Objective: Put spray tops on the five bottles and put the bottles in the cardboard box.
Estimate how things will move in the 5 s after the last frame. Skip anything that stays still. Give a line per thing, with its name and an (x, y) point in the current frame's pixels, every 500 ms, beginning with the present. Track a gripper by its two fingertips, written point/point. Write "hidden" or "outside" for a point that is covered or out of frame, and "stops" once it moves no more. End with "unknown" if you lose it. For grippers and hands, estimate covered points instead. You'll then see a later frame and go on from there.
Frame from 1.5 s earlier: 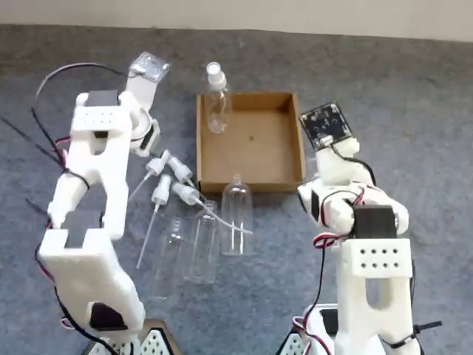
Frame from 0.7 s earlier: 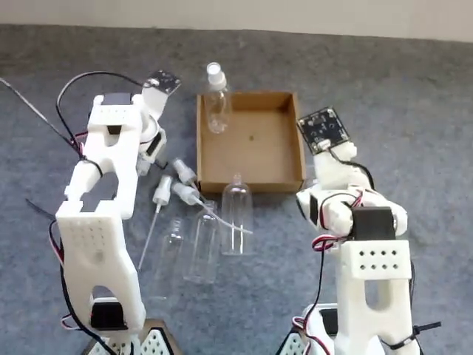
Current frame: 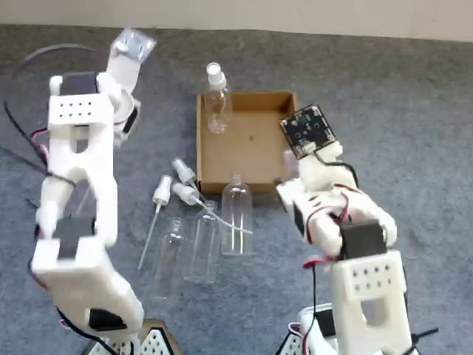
white spray top with tube: (108, 146) (183, 123) (258, 99) (302, 83) (299, 85) (298, 94) (301, 95) (302, 96) (296, 116) (282, 148) (270, 168)
clear plastic bottle: (296, 191) (286, 197) (276, 202) (270, 206) stops
left gripper: (106, 134)/(120, 140) (182, 102)/(203, 110) (258, 70)/(286, 81) (303, 49)/(335, 62) (299, 51)/(330, 65) (297, 63)/(328, 76) (301, 65)/(331, 77) (301, 66)/(331, 78) (294, 89)/(321, 100) (276, 126)/(298, 136) (250, 133)/(274, 142)
right gripper: (277, 181)/(308, 173) (265, 184)/(298, 173) (252, 186)/(287, 172) (244, 188)/(280, 172) stops

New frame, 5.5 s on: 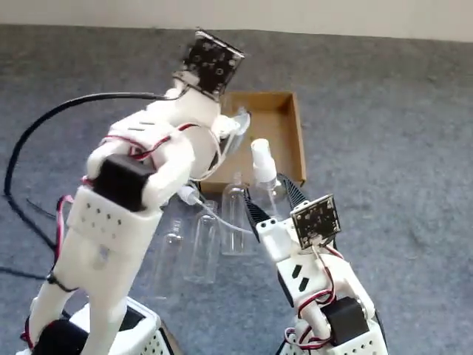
white spray top with tube: (265, 169) (266, 173) (268, 173) (278, 162) (251, 133) (197, 128) (203, 144) (262, 97) (270, 78) (269, 80) (270, 84)
clear plastic bottle: (270, 208) (270, 208) (272, 209) (280, 201) (259, 178) (207, 174) (206, 184) (256, 132) (264, 108) stops
left gripper: (209, 101)/(247, 111) (233, 125)/(265, 131) (214, 135)/(248, 143) (175, 152)/(213, 162) (175, 183)/(206, 199) (178, 186)/(209, 211) (178, 183)/(207, 212) (172, 180)/(207, 201) stops
right gripper: (244, 189)/(280, 174) (245, 190)/(281, 175) (247, 190)/(284, 176) (256, 182)/(295, 173) (233, 165)/(269, 154) (181, 163)/(217, 149) (178, 169)/(214, 158) (236, 115)/(270, 109) (249, 88)/(279, 86) (249, 88)/(278, 87) (250, 92)/(279, 90)

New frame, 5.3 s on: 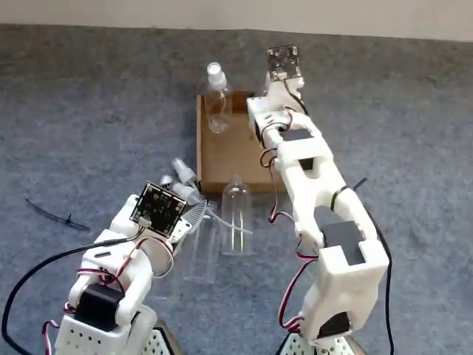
clear plastic bottle: (237, 217) (237, 217) (237, 217) (237, 217) (237, 217) (239, 218) (268, 223) hidden hidden hidden hidden
left gripper: (171, 182)/(206, 200) (171, 182)/(206, 200) (171, 182)/(206, 200) (163, 179)/(199, 192) (161, 178)/(197, 191) (161, 178)/(197, 191) (161, 178)/(197, 191) (152, 175)/(185, 185) (140, 171)/(169, 177) (138, 175)/(163, 180) (145, 181)/(167, 188)
right gripper: (251, 95)/(279, 92) (250, 95)/(283, 92) (254, 88)/(289, 85) (239, 156)/(272, 150) (225, 201)/(258, 193) (223, 212)/(253, 204) (251, 210)/(279, 203) (287, 218)/(314, 214) (325, 227)/(349, 229) (348, 233)/(370, 237) (348, 233)/(370, 237)

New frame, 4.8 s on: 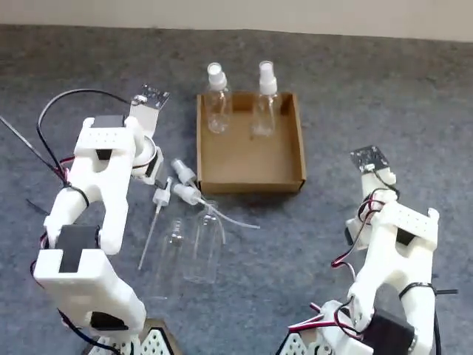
clear plastic bottle: hidden hidden hidden hidden hidden hidden hidden hidden (324, 185) (251, 167) (240, 184)
white spray top with tube: (158, 206) (159, 207) (154, 212) (146, 214) (139, 196) (145, 189) (158, 195) (154, 186) (147, 175) (134, 160) (128, 112)
left gripper: (143, 180)/(166, 187) (146, 182)/(169, 188) (146, 188)/(167, 195) (144, 195)/(161, 202) (137, 184)/(152, 190) (141, 177)/(155, 183) (154, 183)/(169, 189) (152, 170)/(168, 176) (144, 158)/(162, 163) (127, 143)/(150, 146) (115, 83)/(152, 80)
right gripper: (348, 233)/(370, 237) (348, 233)/(370, 237) (348, 234)/(370, 239) (347, 235)/(370, 239) (351, 228)/(374, 233) (354, 227)/(376, 233) (351, 233)/(374, 238) (345, 198)/(374, 201) (305, 163)/(339, 162) (231, 149)/(266, 141) (221, 169)/(257, 154)

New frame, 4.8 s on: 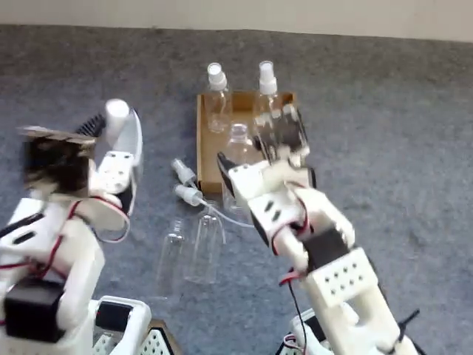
clear plastic bottle: (239, 172) (242, 193) (244, 196) (245, 195) (245, 195) (245, 195) (245, 195) (245, 195) (248, 192) (256, 187) (219, 170)
white spray top with tube: (115, 135) (172, 97) (277, 98) (269, 96) (267, 104) (261, 129) (250, 151) (249, 156) (252, 154) (258, 149) (213, 128)
left gripper: (102, 115)/(134, 109) (162, 64)/(198, 65) (274, 69)/(304, 80) (266, 64)/(297, 75) (265, 72)/(294, 84) (256, 96)/(285, 107) (227, 103)/(262, 112) (214, 103)/(251, 106) (205, 121)/(239, 124) (165, 139)/(199, 145) (165, 170)/(199, 182)
right gripper: (220, 153)/(256, 142) (223, 181)/(259, 163) (223, 189)/(262, 170) (225, 185)/(261, 165) (225, 184)/(261, 164) (225, 184)/(261, 164) (225, 184)/(261, 164) (225, 184)/(261, 164) (229, 181)/(264, 162) (237, 174)/(273, 156) (199, 161)/(233, 147)

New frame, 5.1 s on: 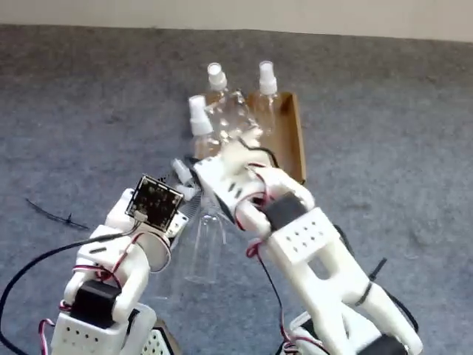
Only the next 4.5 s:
clear plastic bottle: (209, 166) (219, 155) (230, 145) (236, 137) (225, 143) (218, 139) stops
white spray top with tube: (202, 123) (217, 119) (233, 115) (242, 113) (225, 117) (217, 113) hidden hidden hidden hidden
left gripper: (166, 177)/(201, 191) (154, 172)/(190, 183) (143, 167)/(178, 175) (133, 163)/(169, 169) stops
right gripper: (189, 158)/(222, 145) (202, 145)/(235, 134) (216, 131)/(247, 122) (223, 122)/(253, 114) (208, 128)/(237, 120) (200, 125)/(229, 116) (201, 126)/(231, 117) (202, 128)/(233, 117) stops

